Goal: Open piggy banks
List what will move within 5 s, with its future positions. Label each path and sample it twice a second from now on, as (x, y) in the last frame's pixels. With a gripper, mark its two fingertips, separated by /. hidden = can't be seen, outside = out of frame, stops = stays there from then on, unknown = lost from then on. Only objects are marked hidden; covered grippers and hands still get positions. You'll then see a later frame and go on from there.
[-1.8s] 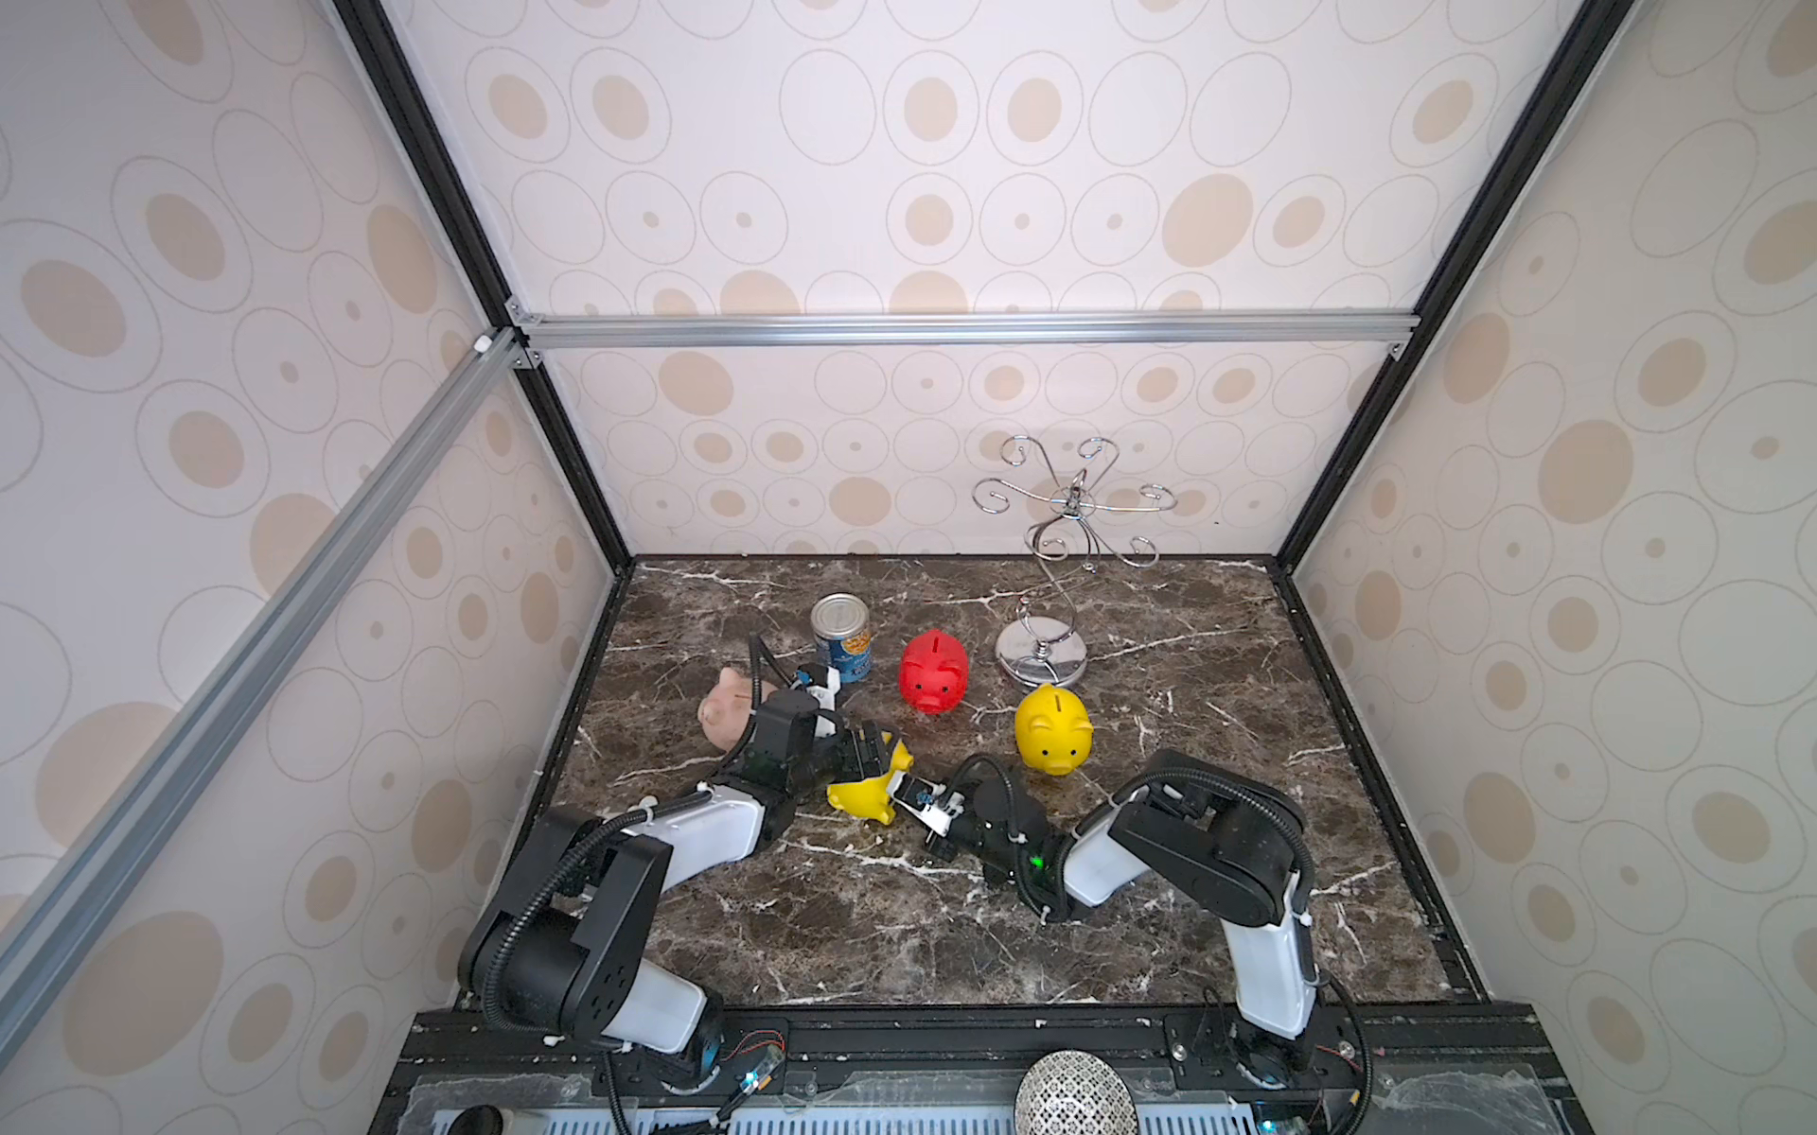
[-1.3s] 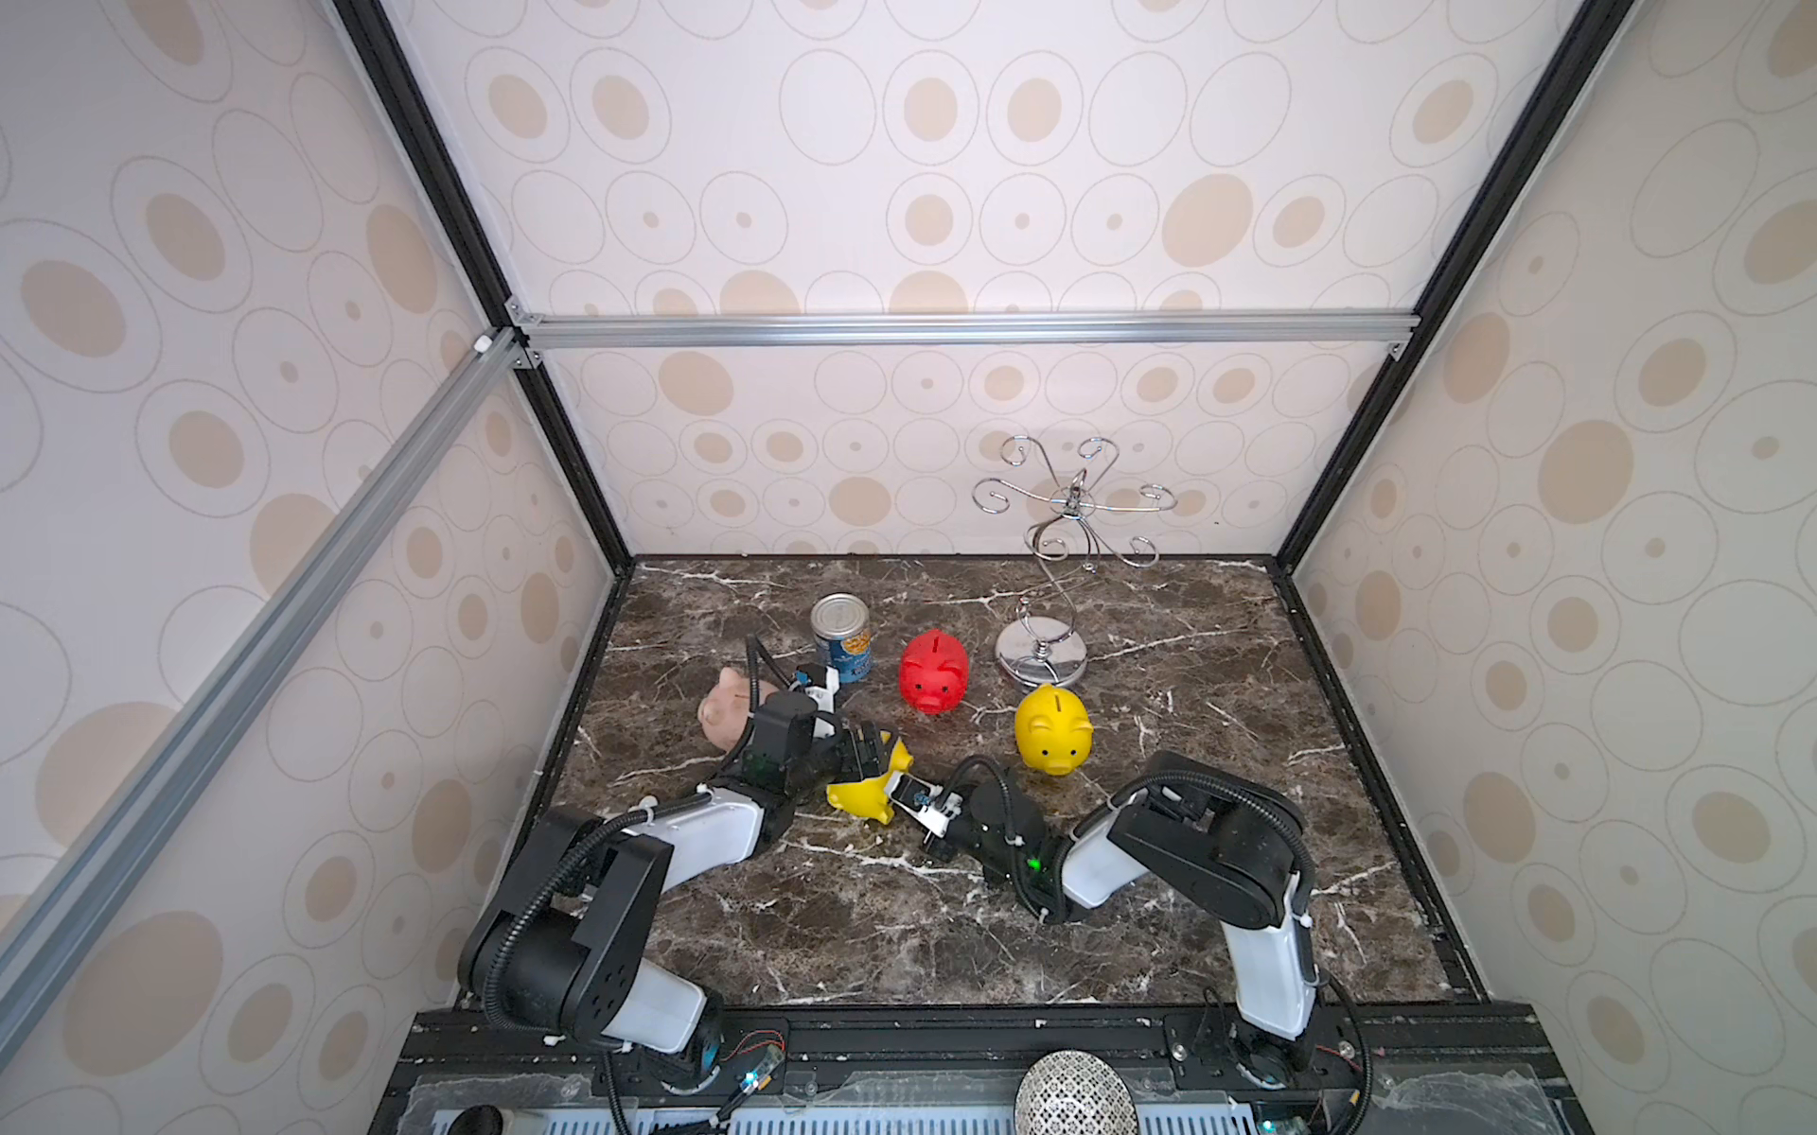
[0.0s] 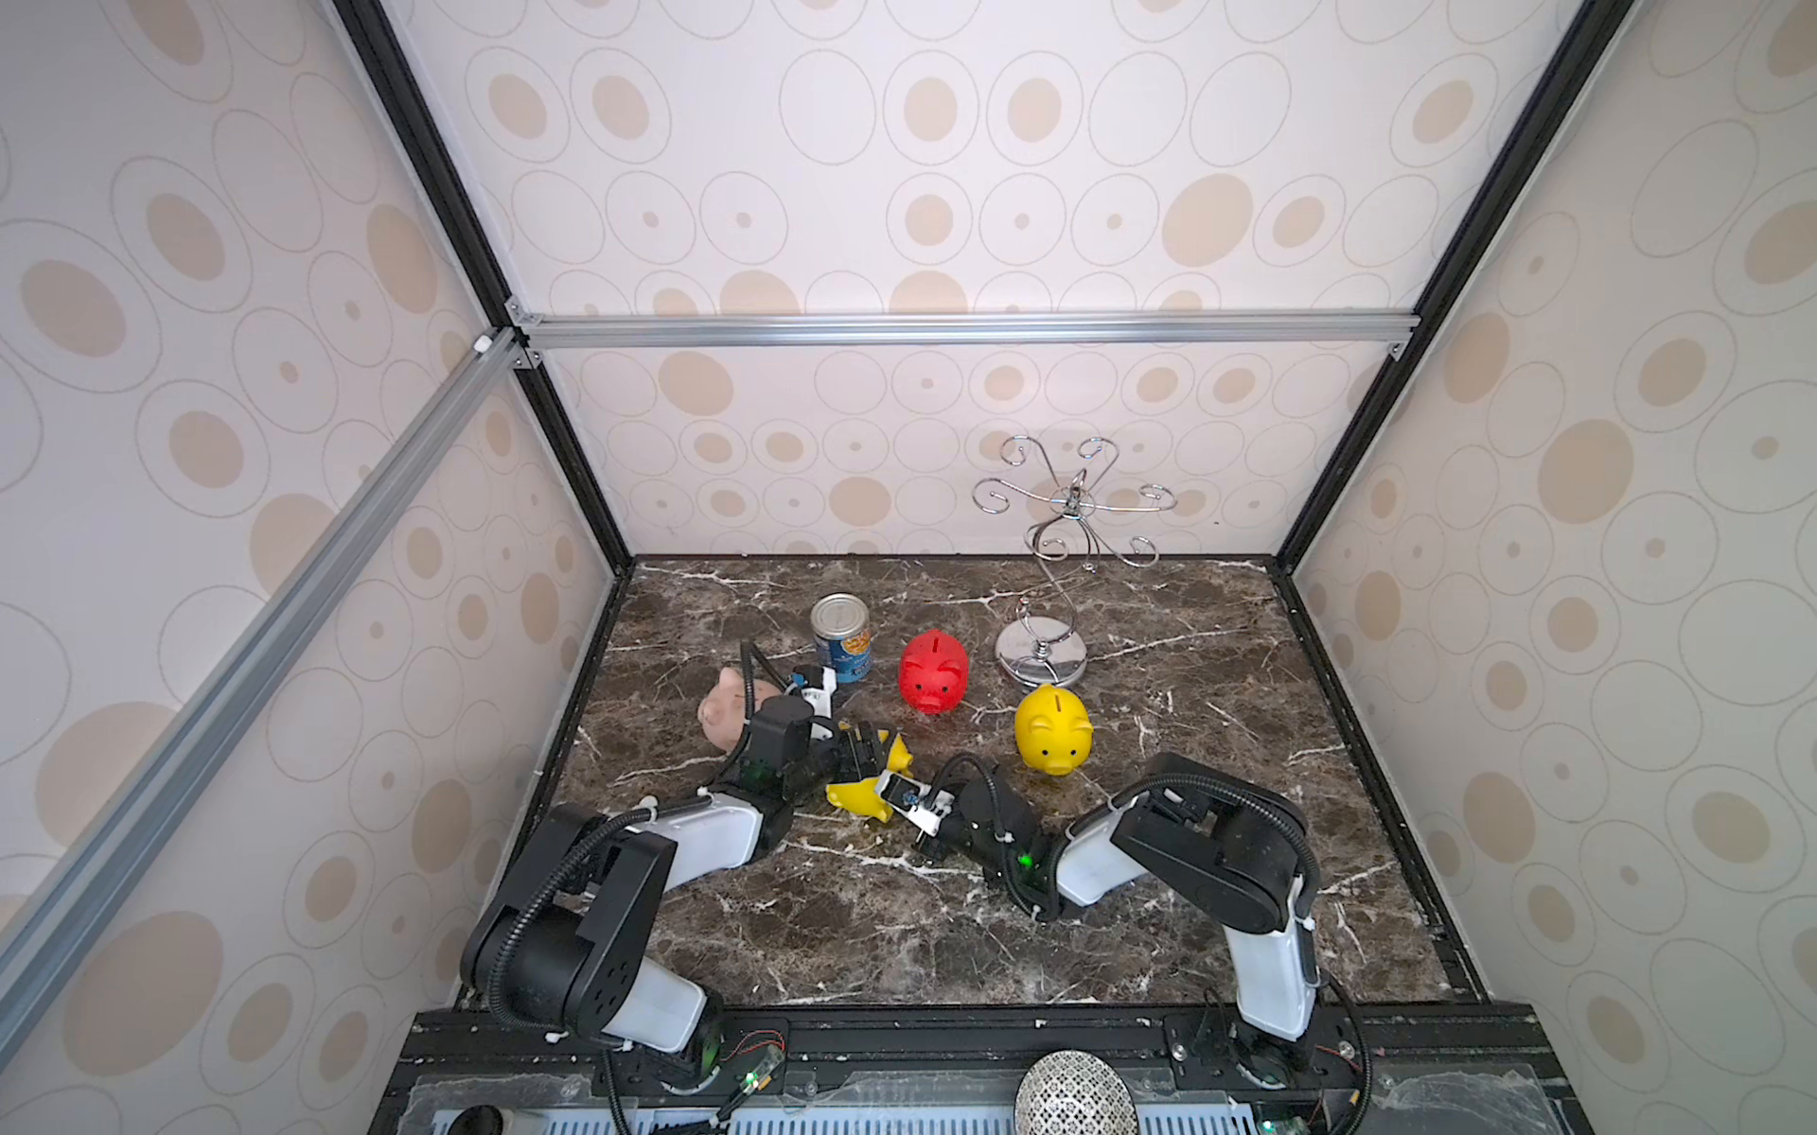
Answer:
robot's left gripper: (849, 738)/(897, 734) (844, 742)/(893, 737) (853, 745)/(901, 740) (852, 744)/(905, 737) (835, 760)/(894, 751) (807, 738)/(868, 724) (769, 741)/(832, 718) (761, 743)/(824, 718) (780, 756)/(841, 734) (810, 718)/(868, 699) (815, 745)/(873, 729)
robot's right gripper: (888, 788)/(888, 788) (883, 792)/(883, 792) (904, 805)/(904, 805) (934, 799)/(934, 799) (979, 835)/(992, 822) (904, 810)/(938, 771) (861, 840)/(897, 788) (875, 807)/(914, 763) (923, 751)/(964, 719) (895, 795)/(940, 754) (896, 763)/(942, 728)

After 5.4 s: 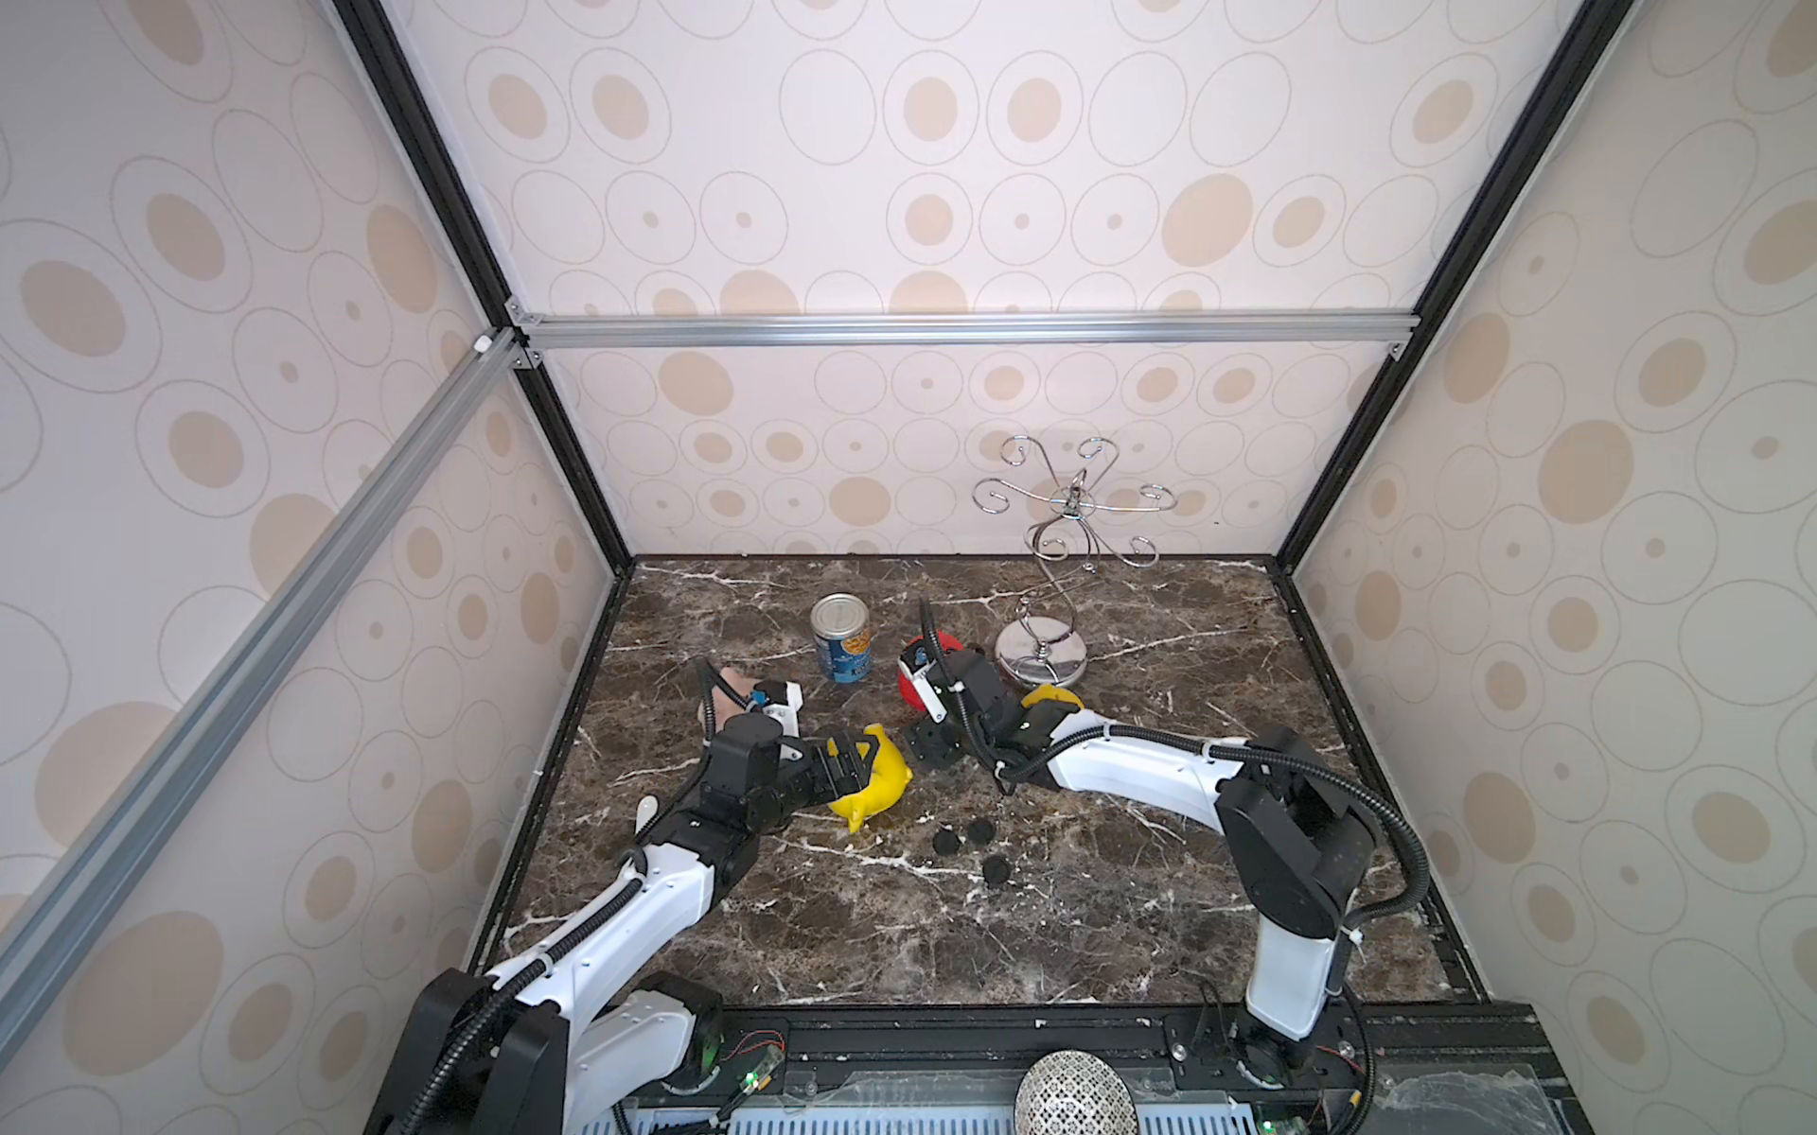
robot's left gripper: (821, 757)/(877, 742) (818, 753)/(876, 741) (817, 742)/(874, 732) (813, 767)/(872, 756) (820, 747)/(883, 739) (822, 720)/(887, 710) (824, 716)/(889, 709) (814, 724)/(877, 716) stops
robot's right gripper: (904, 728)/(950, 694) (930, 760)/(965, 733) (906, 779)/(942, 750) (906, 777)/(941, 749) (918, 755)/(954, 728) (905, 802)/(941, 772) (906, 768)/(941, 740) (916, 819)/(941, 789) (868, 849)/(898, 810) (865, 822)/(888, 796) (874, 820)/(885, 806)

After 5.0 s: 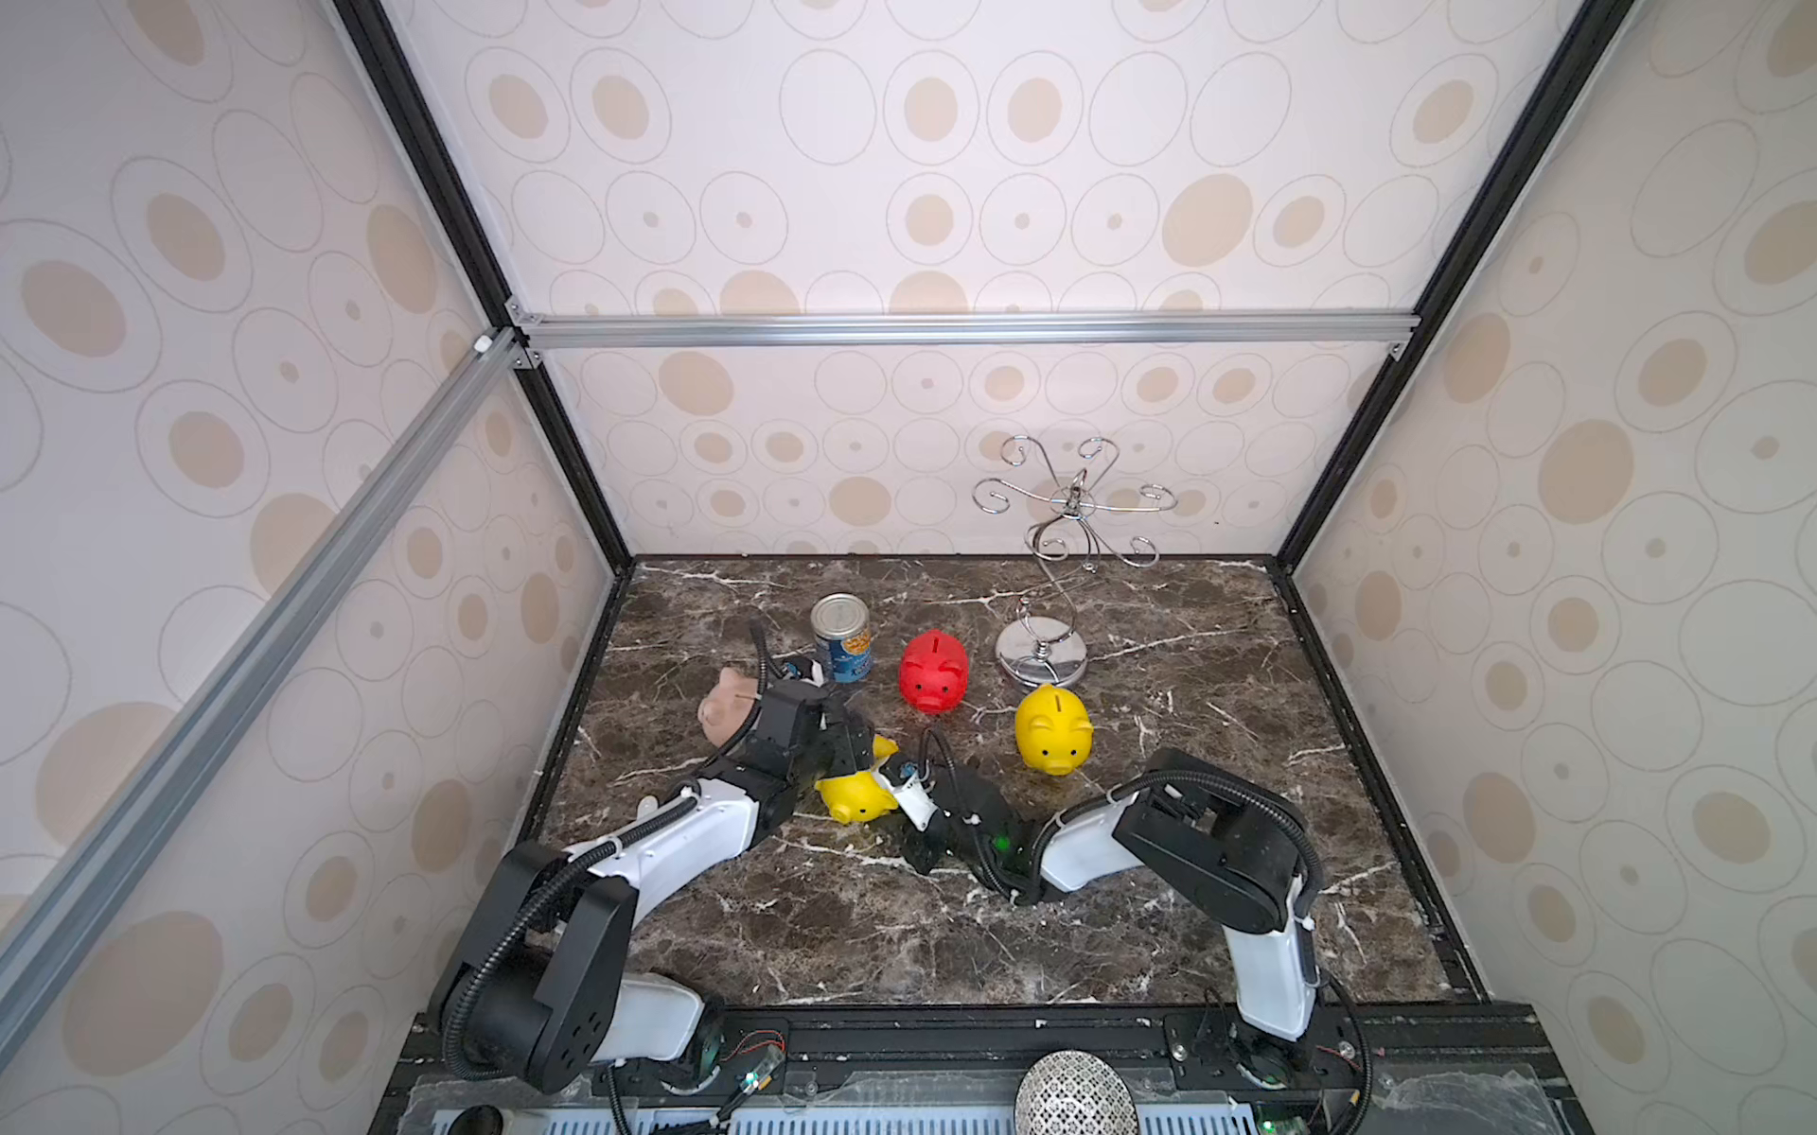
robot's left gripper: (818, 737)/(872, 728) (816, 743)/(869, 734) (811, 748)/(863, 735) (806, 751)/(857, 735) (803, 757)/(857, 741) (771, 740)/(833, 719) (740, 782)/(792, 761) (731, 795)/(780, 772) (731, 800)/(778, 775) (734, 801)/(778, 774) (749, 821)/(794, 797)
robot's right gripper: (874, 820)/(885, 805) (877, 808)/(887, 795) (872, 828)/(893, 798) (863, 839)/(880, 813) (865, 825)/(871, 816) (866, 824)/(870, 817) (867, 824)/(871, 817) (864, 827)/(868, 820) (864, 834)/(868, 826) (867, 826)/(871, 817) (844, 796)/(849, 785)

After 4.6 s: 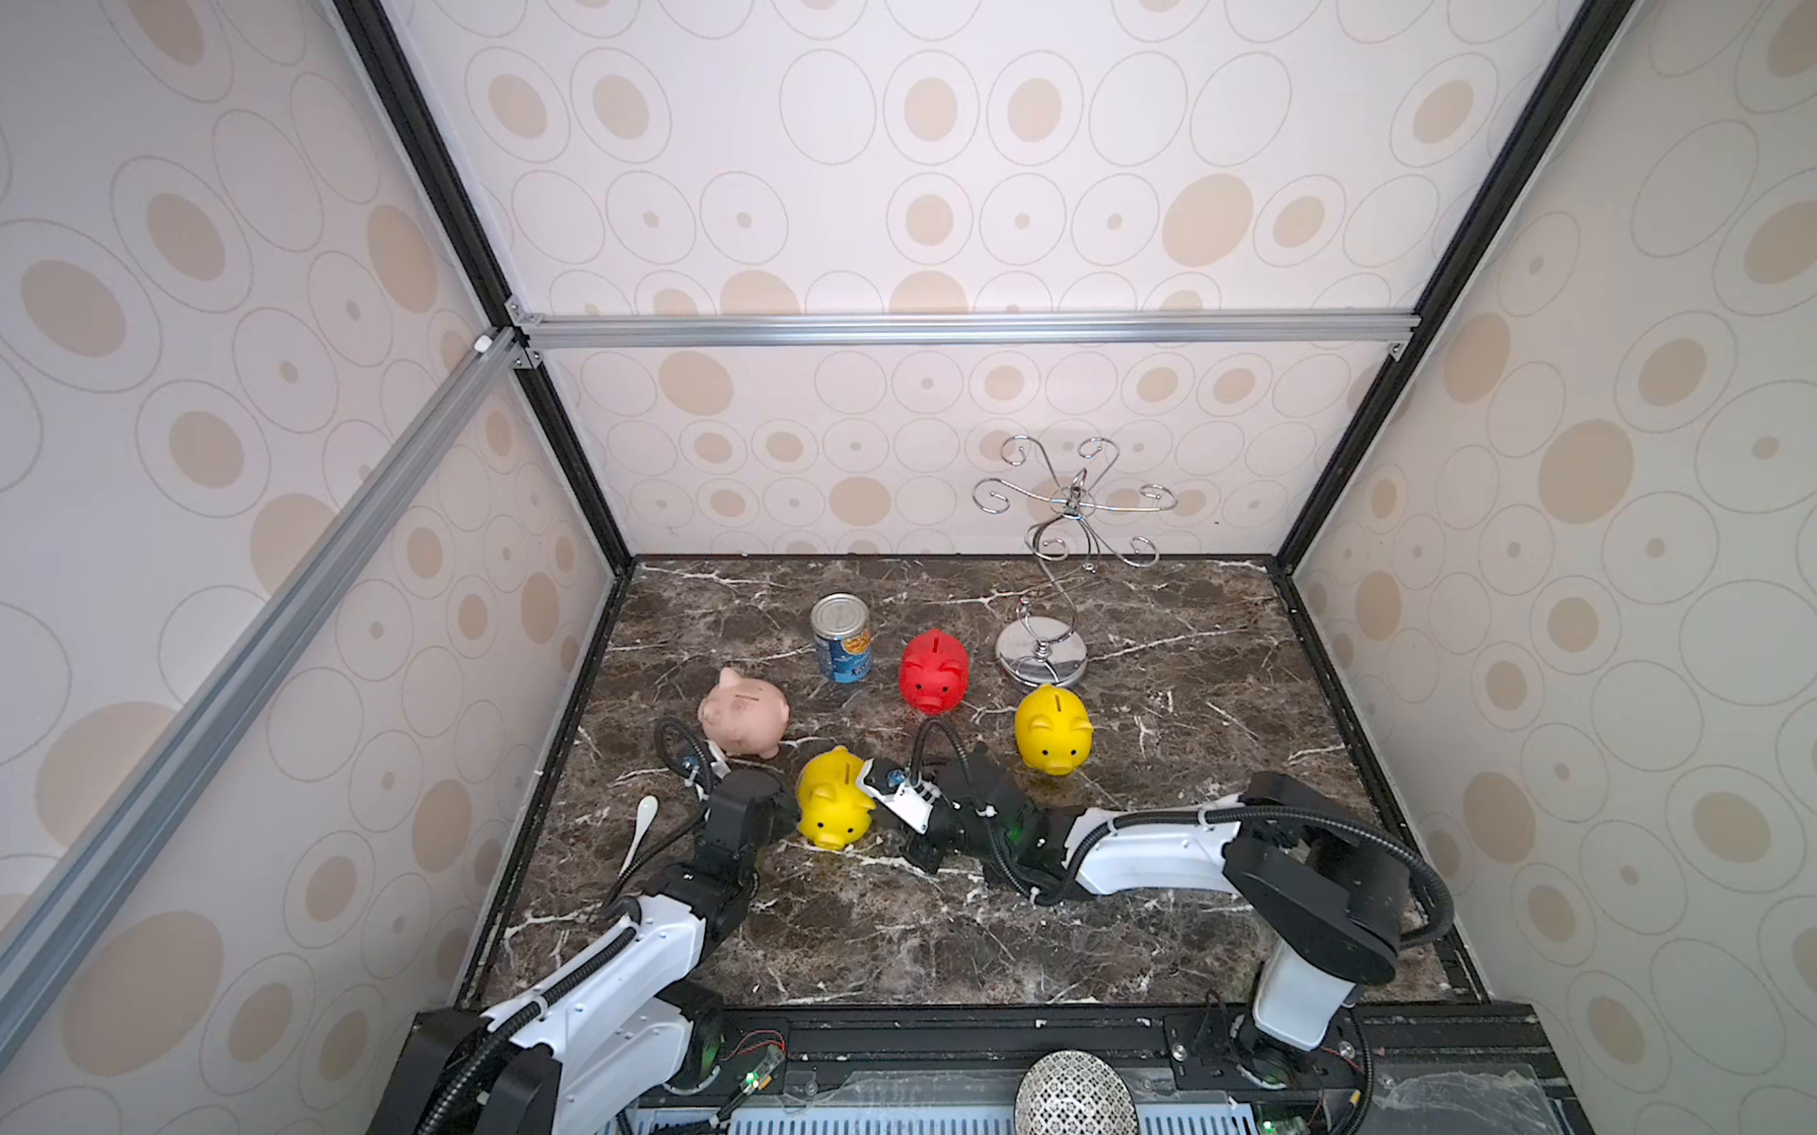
yellow piggy bank: (835, 797) (880, 797) (886, 794) (881, 780) (877, 746) (877, 727) stops
pink piggy bank: (741, 712) (741, 712) (741, 712) (741, 712) (741, 712) (742, 713) (745, 716) (756, 725) (761, 729) (762, 732) (772, 752)
robot's left gripper: (736, 804)/(780, 778) (752, 817)/(797, 793) (742, 732)/(803, 702) (745, 740)/(807, 711) (739, 738)/(801, 707) (699, 712)/(762, 671) (691, 641)/(750, 609) (711, 690)/(768, 666) (751, 764)/(803, 735) (712, 664)/(773, 635) (729, 714)/(775, 692)
robot's right gripper: (866, 814)/(870, 805) (853, 803)/(862, 783) (888, 795)/(931, 745) (869, 823)/(917, 772) (845, 746)/(899, 721) (834, 716)/(896, 688) (869, 738)/(933, 699) (909, 760)/(972, 720) (916, 764)/(978, 724) stops

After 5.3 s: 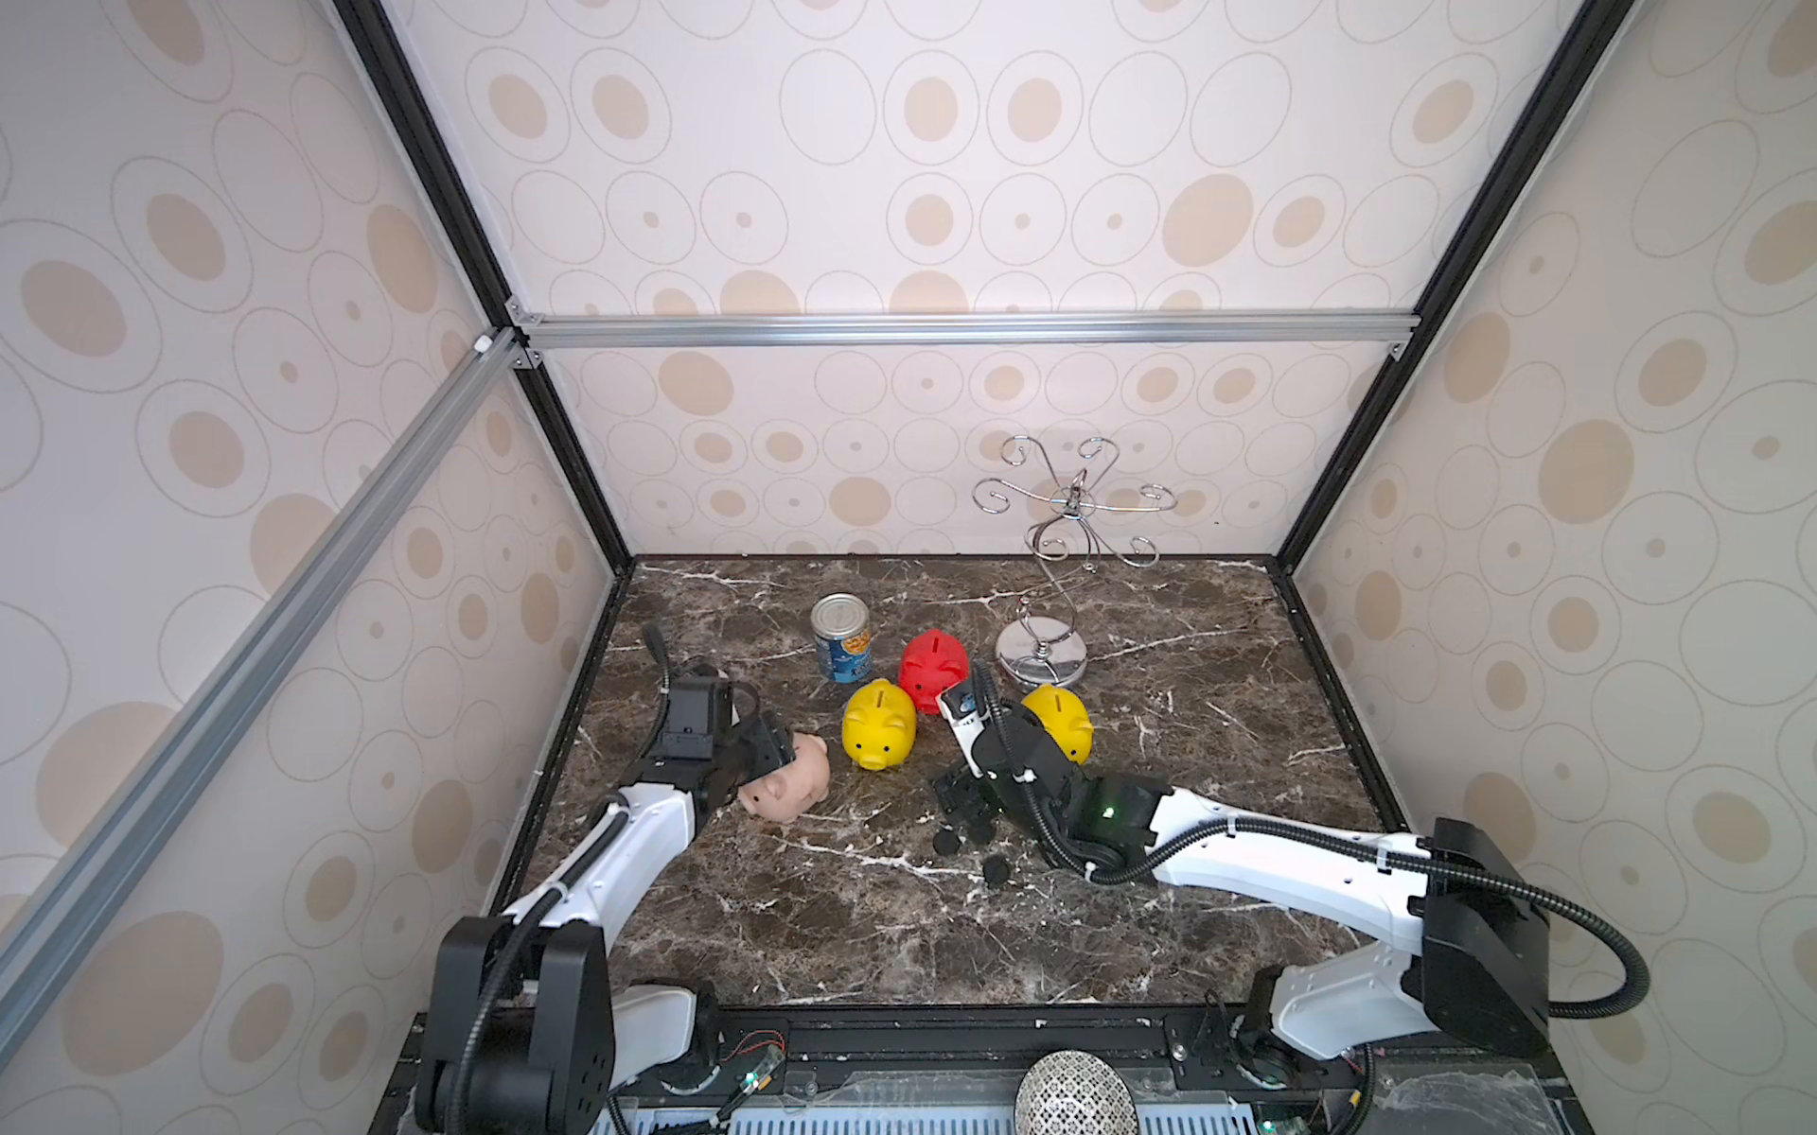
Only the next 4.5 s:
pink piggy bank: (784, 777) (806, 795) (830, 814) (852, 831) (849, 829) (861, 834) (880, 828) (901, 815) stops
robot's left gripper: (745, 754)/(790, 732) (784, 797)/(825, 770) (809, 796)/(846, 770) (737, 766)/(777, 729) (739, 761)/(781, 725) (741, 756)/(782, 721) (749, 751)/(788, 719) (762, 747)/(801, 718) (774, 756)/(815, 728) (779, 759)/(820, 732)
robot's right gripper: (925, 764)/(983, 725) (905, 791)/(955, 748) (868, 827)/(886, 805) (846, 843)/(862, 822) (845, 831)/(854, 819) (875, 848)/(881, 837) (911, 846)/(917, 836) (946, 817)/(953, 807) (951, 796)/(971, 772) (937, 841)/(956, 812)

